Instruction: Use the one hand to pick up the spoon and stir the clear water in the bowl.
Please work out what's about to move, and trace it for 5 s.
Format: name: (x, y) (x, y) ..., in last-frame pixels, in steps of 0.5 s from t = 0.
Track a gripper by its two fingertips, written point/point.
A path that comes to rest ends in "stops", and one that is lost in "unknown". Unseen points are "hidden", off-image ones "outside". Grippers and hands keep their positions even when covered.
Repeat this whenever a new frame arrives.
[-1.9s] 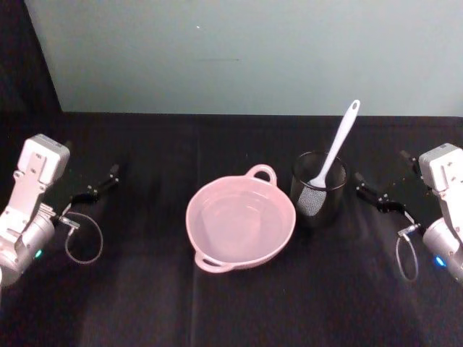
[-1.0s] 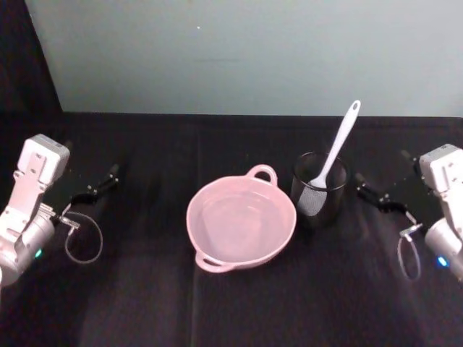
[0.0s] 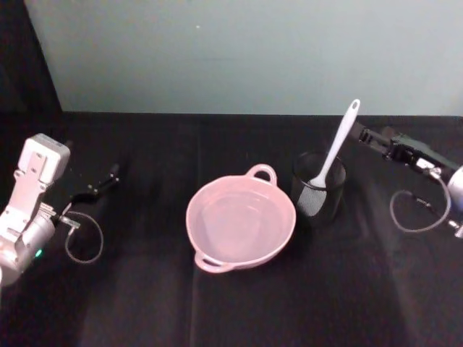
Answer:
white spatula spoon: (329, 161) (329, 161) (329, 161) (330, 157) (336, 138) (343, 118) (318, 87) (260, 128) (252, 167) (243, 188) (230, 176)
robot's right gripper: (351, 130)/(379, 133) (329, 119)/(352, 126) (326, 119)/(349, 125) (331, 120)/(344, 124) (339, 123)/(342, 124) (348, 96)/(352, 95) (327, 37)/(332, 33) (252, 98)/(256, 94) (245, 146)/(248, 141) (238, 166)/(241, 161) (225, 142)/(229, 137)

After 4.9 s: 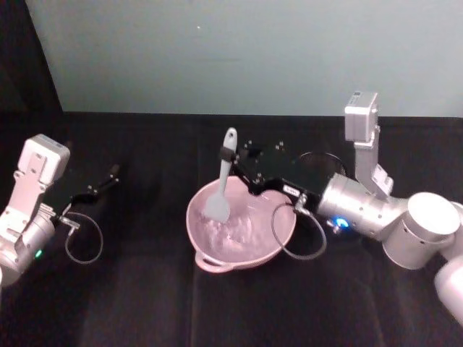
white spatula spoon: (224, 179) (255, 165) (242, 189) (226, 171) (222, 174) (221, 186) (220, 192) (222, 192) (223, 191) (237, 172) (263, 160)
robot's right gripper: (222, 150)/(225, 145) (251, 132)/(255, 127) (241, 162)/(244, 157) (215, 143)/(219, 138) (252, 120)/(257, 116) (239, 164)/(243, 159) (214, 146)/(218, 141) (252, 132)/(257, 128) (231, 168)/(235, 163) (220, 133)/(225, 128) (256, 131)/(261, 127)

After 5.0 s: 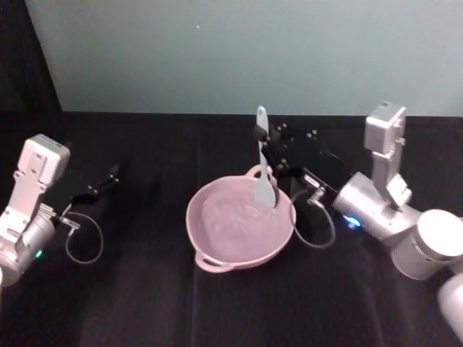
white spatula spoon: (263, 160) (237, 202) (233, 173) (249, 165) (237, 189) (234, 192) (255, 172) (239, 182) (227, 173) (227, 166) (220, 177)
robot's right gripper: (256, 131)/(261, 127) (226, 171)/(230, 166) (210, 140)/(215, 136) (249, 125)/(254, 121) (230, 167)/(234, 162) (206, 148)/(211, 144) (247, 125)/(252, 121) (231, 161)/(235, 156) (211, 140)/(215, 136) (249, 120)/(254, 116) (239, 153)/(243, 148)

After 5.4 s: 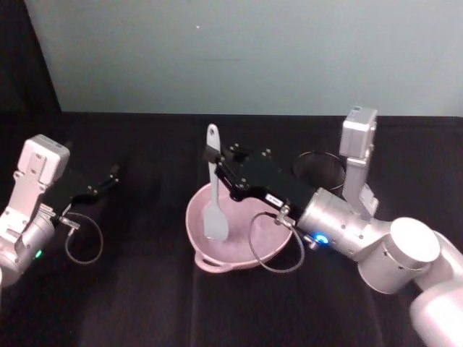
white spatula spoon: (214, 186) (230, 161) (248, 173) (217, 202) (236, 185) (255, 168) (239, 171) (221, 163) (240, 175) (245, 182) (236, 161)
robot's right gripper: (205, 150)/(209, 146) (224, 121)/(228, 117) (242, 148)/(246, 144) (194, 166)/(198, 162) (218, 123)/(223, 119) (246, 136)/(250, 132) (207, 165)/(211, 161) (210, 132)/(214, 128) (248, 129)/(253, 126) (223, 154)/(227, 150) (205, 132)/(210, 128)

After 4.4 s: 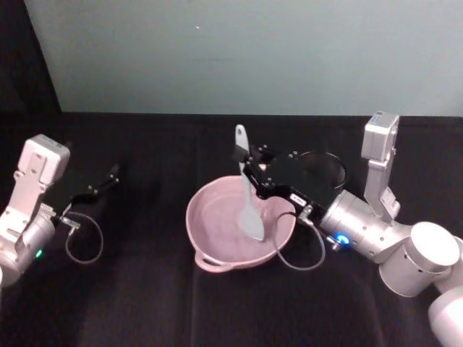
white spatula spoon: (247, 187) (238, 165) (245, 158) (250, 178) (227, 183) (237, 163) (264, 150) (298, 118) (337, 109) (338, 135) (329, 153)
robot's right gripper: (235, 151)/(239, 147) (201, 140)/(206, 136) (240, 114)/(245, 110) (239, 152)/(244, 148) (202, 154)/(206, 150) (227, 123)/(231, 120) (252, 119)/(257, 116) (304, 65)/(307, 64) (358, 58)/(361, 59) (350, 93)/(353, 94) (340, 110)/(343, 111)

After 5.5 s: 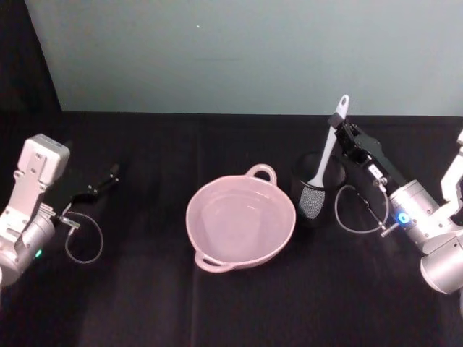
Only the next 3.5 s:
robot's right gripper: (333, 119)/(336, 119) (330, 119)/(335, 119) (324, 118)/(340, 117) (319, 122)/(343, 119) (328, 128)/(361, 114) (353, 136)/(393, 114) (382, 147)/(424, 130) (380, 151)/(422, 135)

